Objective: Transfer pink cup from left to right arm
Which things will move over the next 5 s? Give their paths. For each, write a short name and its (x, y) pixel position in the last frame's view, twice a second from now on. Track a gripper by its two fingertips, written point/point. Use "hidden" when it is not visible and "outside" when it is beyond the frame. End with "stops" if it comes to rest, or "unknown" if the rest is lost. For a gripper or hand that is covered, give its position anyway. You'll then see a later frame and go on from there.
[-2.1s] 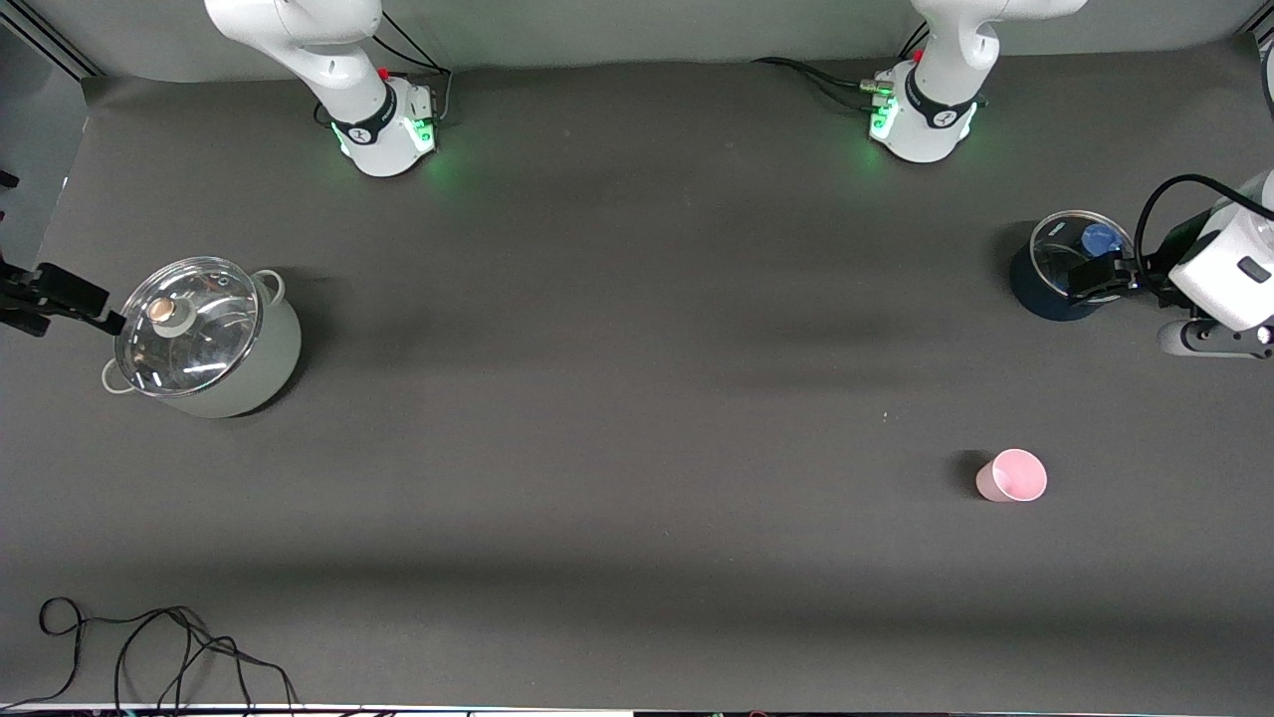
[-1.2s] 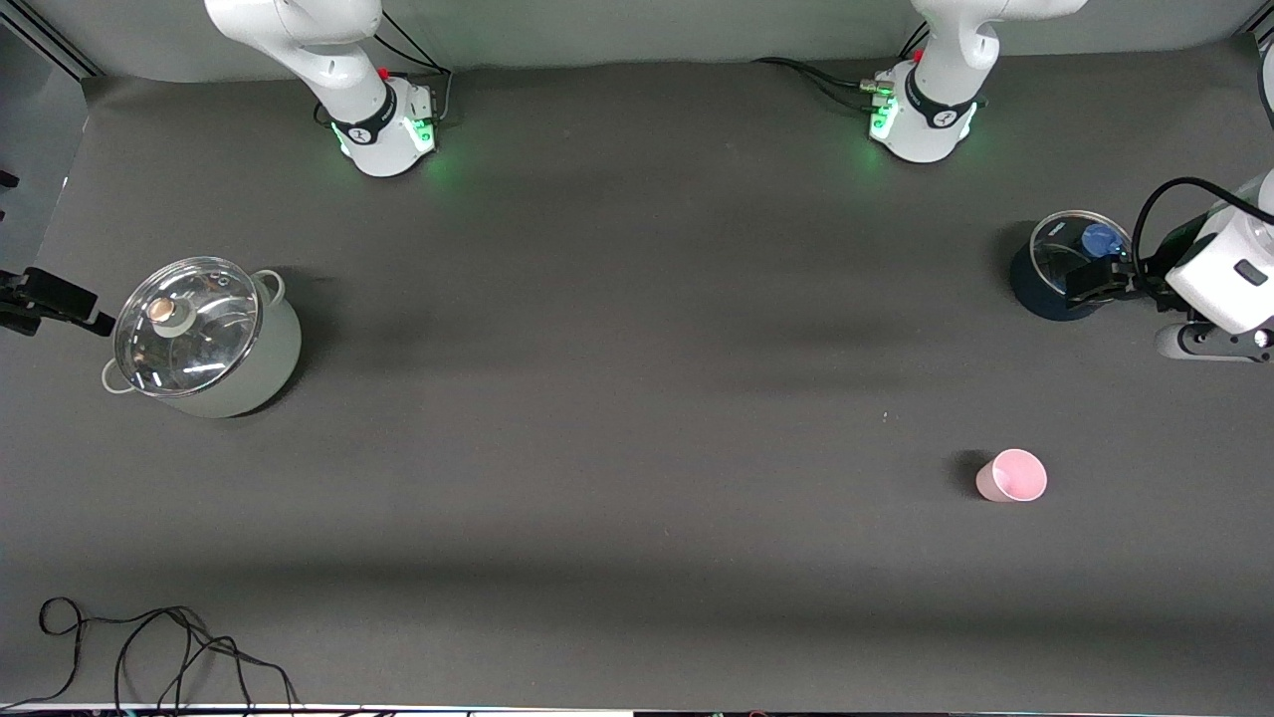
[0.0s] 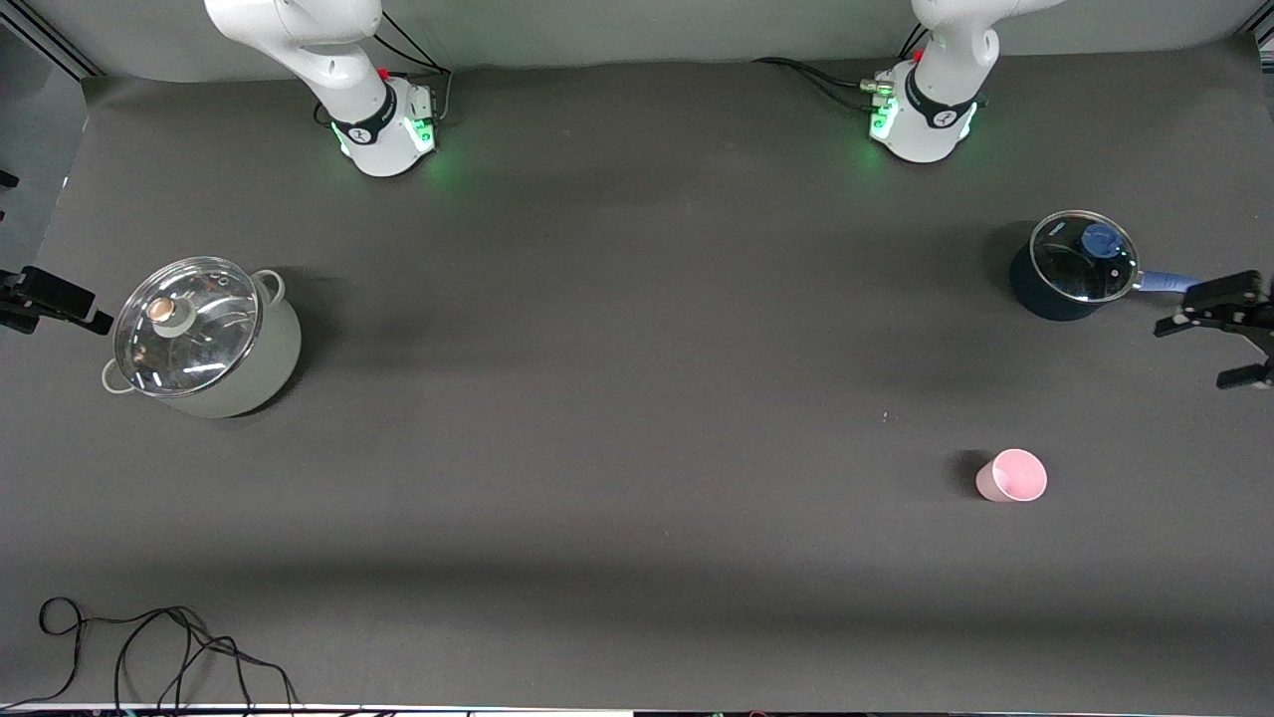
pink cup: (1011, 476) (1011, 476) (1011, 476) (1011, 476) (1011, 476) (1011, 476) (1011, 477) (1011, 479) (1011, 481) (982, 497) (910, 504)
robot's left gripper: (1158, 332)/(1215, 381) (1152, 364)/(1181, 424) (1124, 386)/(1148, 445) (1084, 425)/(1117, 479) (1035, 441)/(1067, 492) (1004, 449)/(1035, 499) (987, 453)/(1018, 502) (977, 462)/(1007, 508) (977, 471)/(999, 506) (970, 494)/(994, 531) (872, 495)/(901, 534)

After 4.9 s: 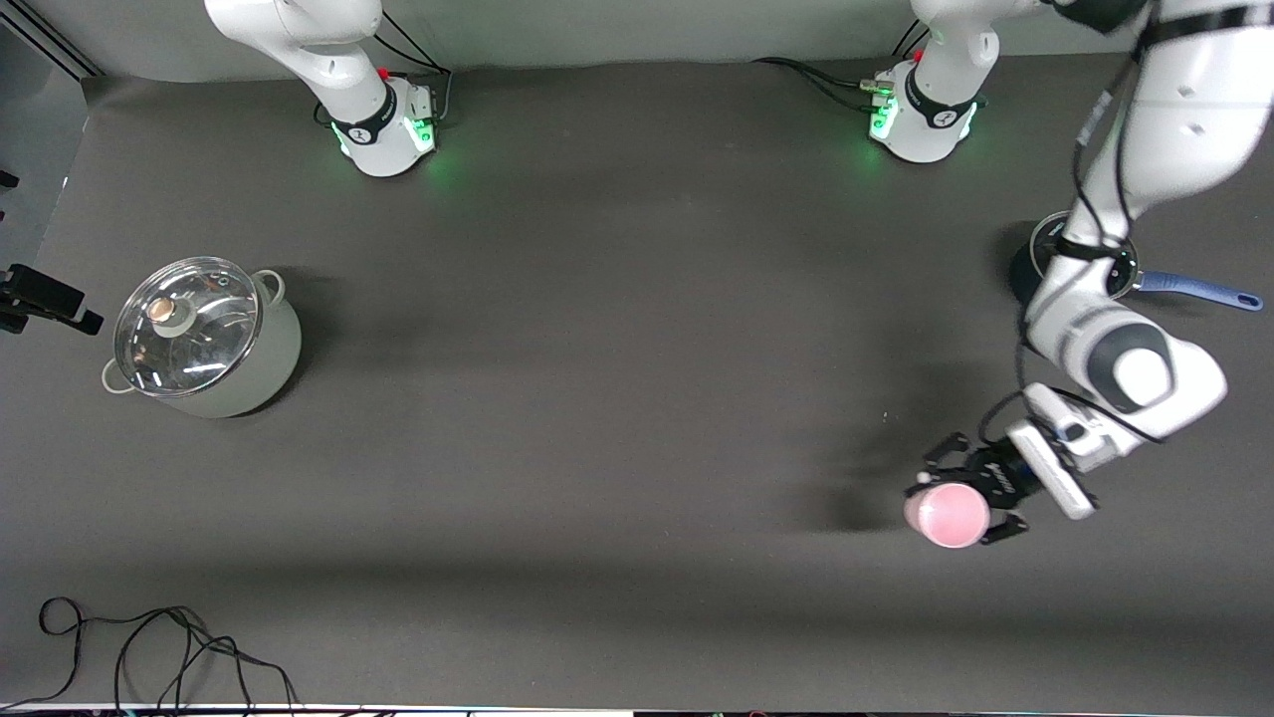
pink cup: (948, 514) (792, 445) (682, 361) (631, 303) (610, 279) (609, 280) (612, 282) (615, 285) (613, 287) (601, 293) (553, 315)
robot's left gripper: (905, 500)/(932, 539) (754, 443)/(788, 480) (640, 347)/(671, 386) (589, 287)/(617, 330) (585, 279)/(614, 322) (585, 279)/(615, 322) (586, 280)/(616, 323) (590, 285)/(621, 327) (590, 283)/(625, 330) (599, 282)/(645, 342) (682, 363)/(734, 413)
robot's right gripper: (26, 326)/(96, 327) (50, 326)/(115, 335) (182, 324)/(226, 363) (324, 305)/(354, 361) (479, 252)/(508, 313) (560, 223)/(595, 280) (588, 253)/(615, 292) (601, 268)/(604, 272) (600, 269)/(603, 274) (597, 273)/(598, 276) (571, 292)/(573, 294)

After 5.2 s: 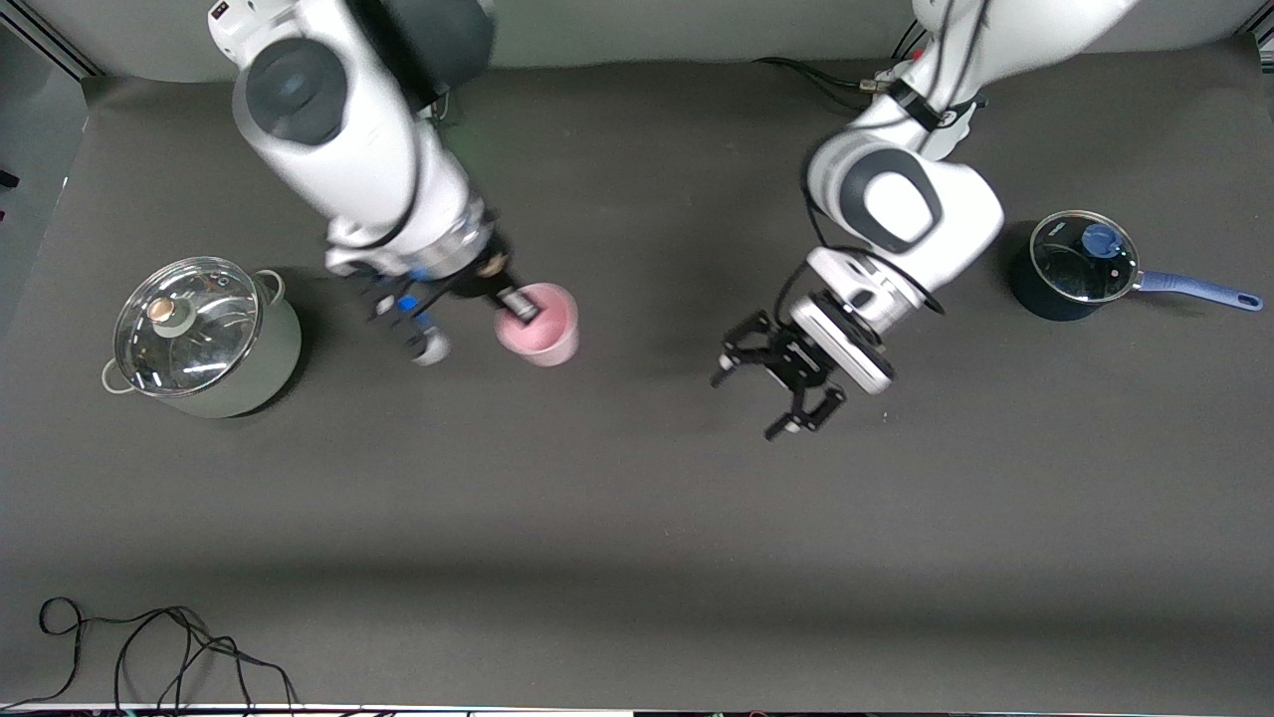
pink cup: (538, 323) (339, 343) (234, 359) (275, 378) (316, 396) (337, 397) (352, 402) stops
robot's left gripper: (714, 389)/(765, 438) (786, 410)/(824, 465) (875, 364)/(896, 418) (969, 308)/(1012, 354) (1039, 304)/(1107, 334) (1062, 303)/(1143, 313) (1066, 305)/(1149, 308) (1068, 311)/(1149, 312) (1058, 311)/(1140, 313) (1062, 309)/(1144, 316) (1063, 317)/(1145, 322)
robot's right gripper: (518, 311)/(521, 313) (314, 337)/(317, 338) (209, 358)/(212, 358) (252, 390)/(255, 390) (297, 396)/(299, 396) (319, 394)/(322, 394) (317, 394)/(333, 398) (280, 394)/(328, 404) (189, 354)/(251, 360) (79, 290)/(146, 302) (84, 293)/(151, 305)

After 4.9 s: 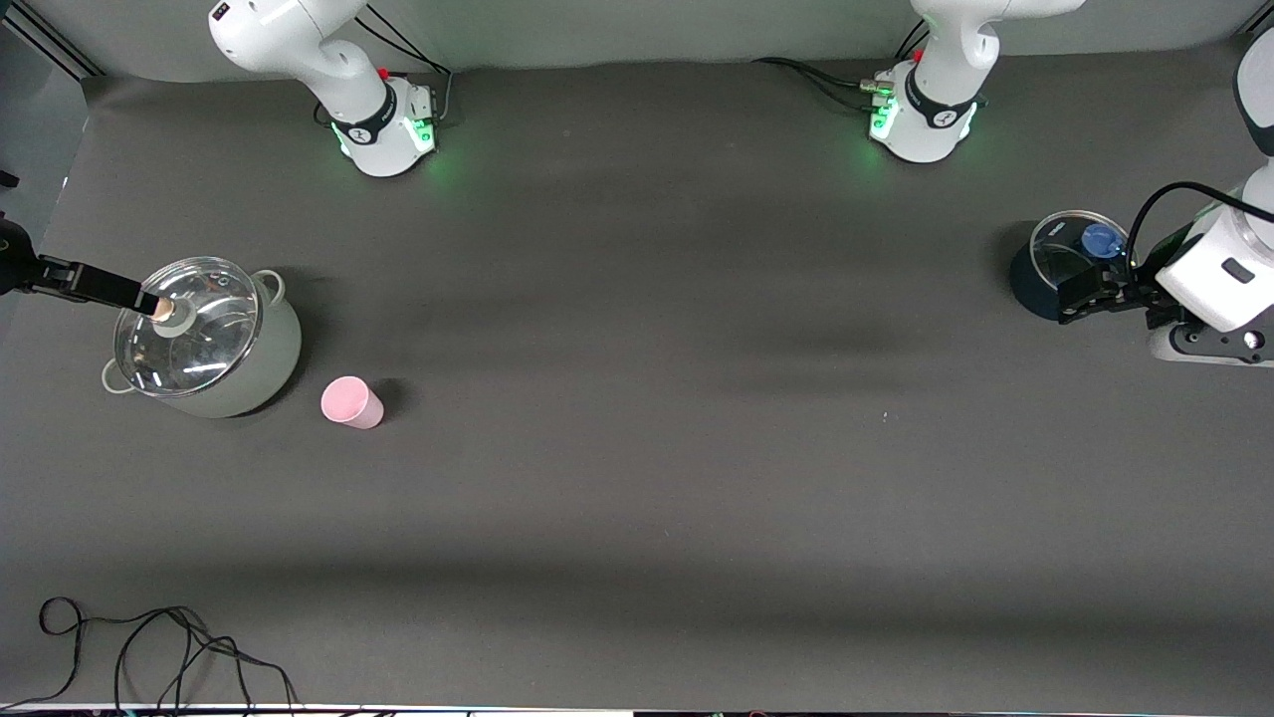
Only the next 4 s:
robot's right gripper: (85, 293)/(152, 305) (81, 292)/(149, 305) (67, 296)/(132, 308) (68, 284)/(139, 291) (83, 287)/(154, 288) (81, 295)/(153, 295) (75, 307)/(149, 306) (101, 317)/(175, 313) (92, 334)/(167, 330)

